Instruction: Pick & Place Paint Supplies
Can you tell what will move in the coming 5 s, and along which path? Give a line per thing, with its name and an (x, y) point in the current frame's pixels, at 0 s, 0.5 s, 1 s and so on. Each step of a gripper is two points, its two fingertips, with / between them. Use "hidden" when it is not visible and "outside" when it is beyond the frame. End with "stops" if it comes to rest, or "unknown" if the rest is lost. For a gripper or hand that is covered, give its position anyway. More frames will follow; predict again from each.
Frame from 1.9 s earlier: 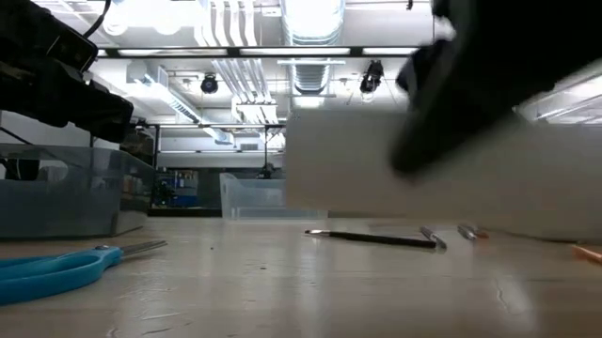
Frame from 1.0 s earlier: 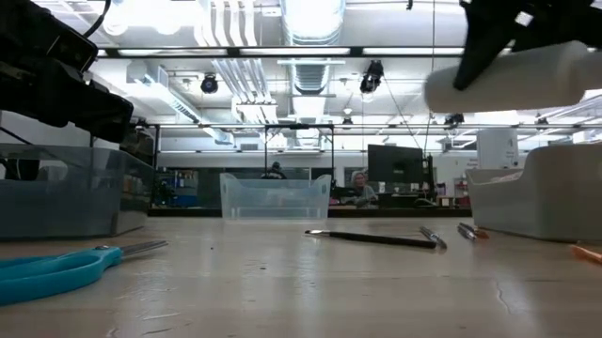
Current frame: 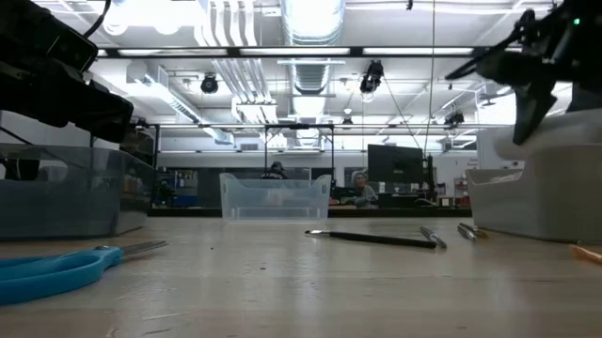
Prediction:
white plastic bottle: (566, 135) (564, 163) (559, 175) stops
robot's right gripper: (520, 143)/(550, 146) (525, 169)/(563, 173) (503, 145)/(545, 150) (444, 70)/(473, 79) (383, 37)/(404, 57) (360, 81)/(378, 96) (350, 167)/(377, 172) (344, 215)/(373, 213) (356, 228)/(378, 226) (358, 244)/(379, 243) (363, 244)/(381, 241)

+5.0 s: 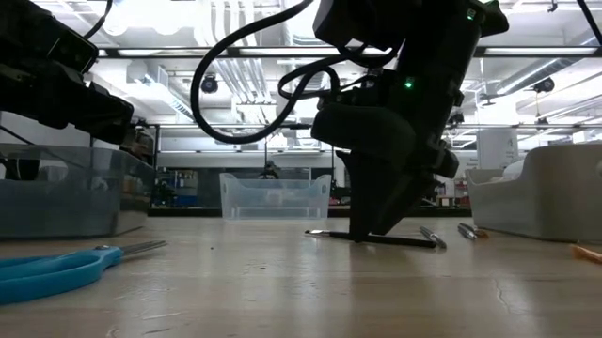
black paintbrush with small tip: (371, 238) (371, 238) (378, 238) (379, 237) (382, 231) (352, 194) (311, 154) (295, 155) (284, 166) (280, 178) (279, 186)
black paintbrush with dark bristles: (433, 238) (433, 238) (435, 238) (444, 238) stops
robot's right gripper: (363, 244)/(381, 241) (372, 247)/(388, 241) (378, 246)/(386, 243) (383, 245)/(384, 245) (379, 228)/(379, 228) (353, 192)/(353, 192) (311, 148)/(311, 148) (293, 144)/(293, 144) (284, 151)/(284, 150) (284, 179)/(284, 179) (283, 179)/(283, 178)

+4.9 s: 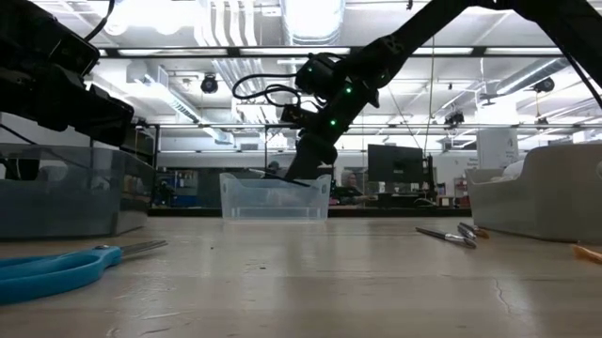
black paintbrush with small tip: (279, 178) (277, 216) stops
robot's right gripper: (283, 179)/(283, 179) (282, 180)/(283, 179) (295, 142)/(299, 144) (347, 128)/(353, 130) (394, 143)/(403, 145) (423, 180)/(435, 183) (419, 202)/(431, 205) (409, 179)/(420, 181) (419, 181)/(430, 183) (406, 183)/(422, 186) (405, 193)/(422, 197)

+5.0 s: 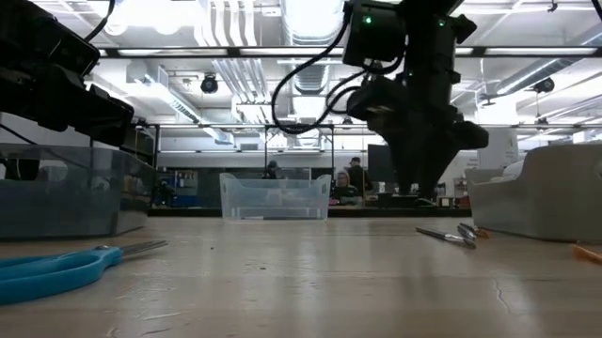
black paintbrush with dark bristles: (446, 238) (446, 238) (446, 238) (445, 237) (444, 237) (450, 235) (451, 235) (408, 199) (354, 156) (301, 137) (285, 156)
paintbrush with orange bristles: (474, 230) (474, 230) (474, 230) (474, 230) (474, 230) (482, 230) stops
robot's right gripper: (405, 193)/(422, 197) (419, 225)/(436, 223) (414, 237)/(431, 234) (388, 228)/(406, 227) (395, 237)/(413, 235) (401, 237)/(406, 236) (401, 237)/(401, 237) (365, 199)/(365, 199) (317, 142)/(317, 142) (270, 120)/(270, 120) (261, 142)/(261, 142)

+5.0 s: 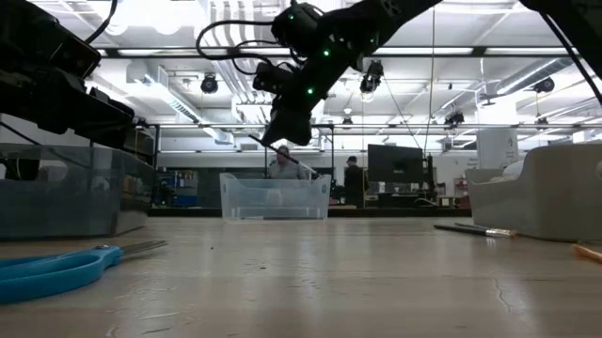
black paintbrush with dark bristles: (285, 156) (285, 167) (284, 179) (286, 205) (288, 217) stops
robot's right gripper: (261, 142)/(261, 142) (261, 152)/(261, 152) (263, 168)/(263, 168) (262, 167)/(263, 166) (259, 165)/(263, 165) (278, 126)/(284, 126) (351, 152)/(360, 152) (410, 173)/(419, 172) (435, 210)/(445, 208) (435, 214)/(445, 214) (424, 189)/(430, 190)

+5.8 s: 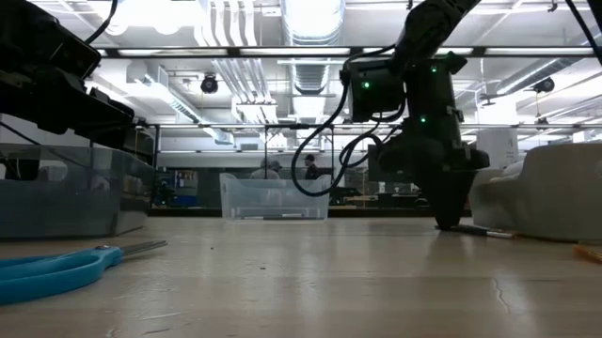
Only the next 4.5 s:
black paintbrush with silver ferrule: (473, 231) (468, 231) (463, 231) (470, 231) (490, 232) (486, 232) (465, 231) (436, 231) (404, 233) (381, 234)
paintbrush with orange bristles: (486, 229) (486, 229) (486, 229) (487, 229) (490, 230) (488, 230) (477, 230) (468, 230) (460, 229) (460, 229)
robot's right gripper: (446, 233)/(452, 232) (430, 230)/(436, 229) (437, 235)/(444, 234) (451, 224)/(457, 222) (430, 200)/(435, 198) (465, 206)/(467, 202) (463, 229)/(466, 226) (415, 217)/(421, 216) (417, 222)/(422, 220) (417, 235)/(423, 233)

